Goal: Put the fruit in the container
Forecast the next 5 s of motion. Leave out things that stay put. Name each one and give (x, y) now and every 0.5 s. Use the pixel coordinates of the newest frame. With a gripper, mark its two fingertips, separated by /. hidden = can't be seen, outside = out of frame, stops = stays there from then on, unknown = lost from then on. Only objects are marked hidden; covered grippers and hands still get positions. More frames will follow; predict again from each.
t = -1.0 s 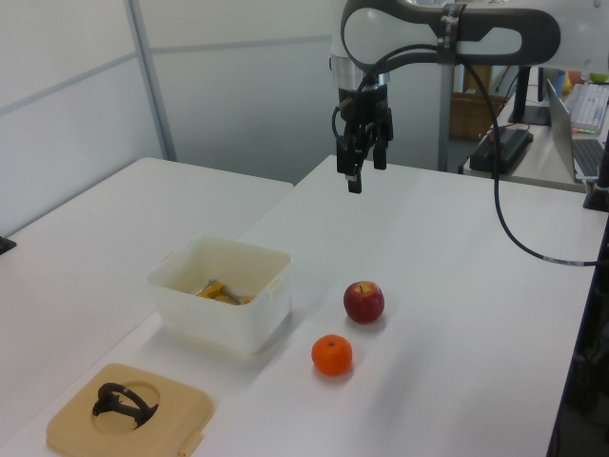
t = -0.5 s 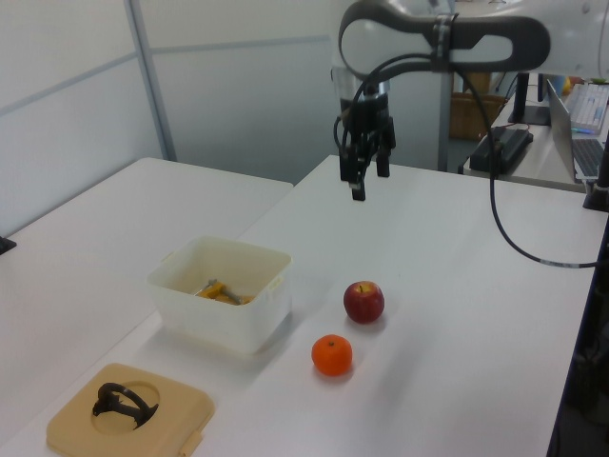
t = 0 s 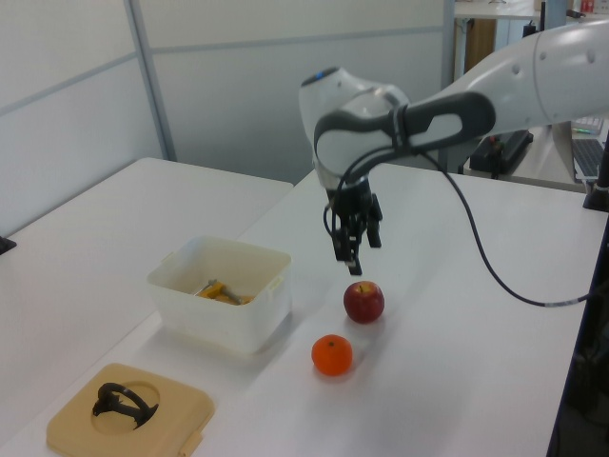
red apple: (364, 302) (364, 302) (364, 300) (348, 259) (286, 220) (252, 246) (258, 292) stops
orange: (332, 355) (332, 355) (332, 355) (332, 355) (332, 355) (332, 355) (332, 355) (332, 355) (332, 355) (331, 353) (297, 304)
gripper: (376, 248)/(357, 273) (381, 270)/(365, 298) (376, 286)/(361, 314) (366, 257)/(352, 282) (294, 204)/(278, 230) (265, 223)/(244, 249) (304, 252)/(283, 280) (327, 303)/(311, 334) (335, 331)/(321, 364) (341, 345)/(333, 375) (309, 291)/(297, 319)

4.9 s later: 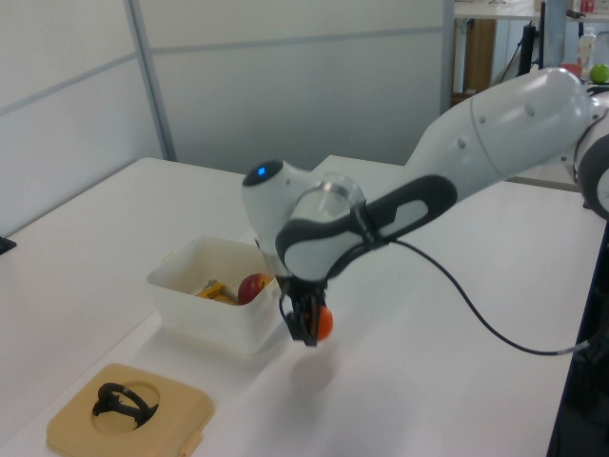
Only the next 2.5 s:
orange: (313, 323) (258, 256) (240, 251) hidden hidden hidden
gripper: (323, 317)/(313, 346) (273, 243)/(257, 270) (246, 252)/(223, 273) (257, 230)/(228, 254) (303, 220)/(274, 246) (369, 189)/(342, 215)

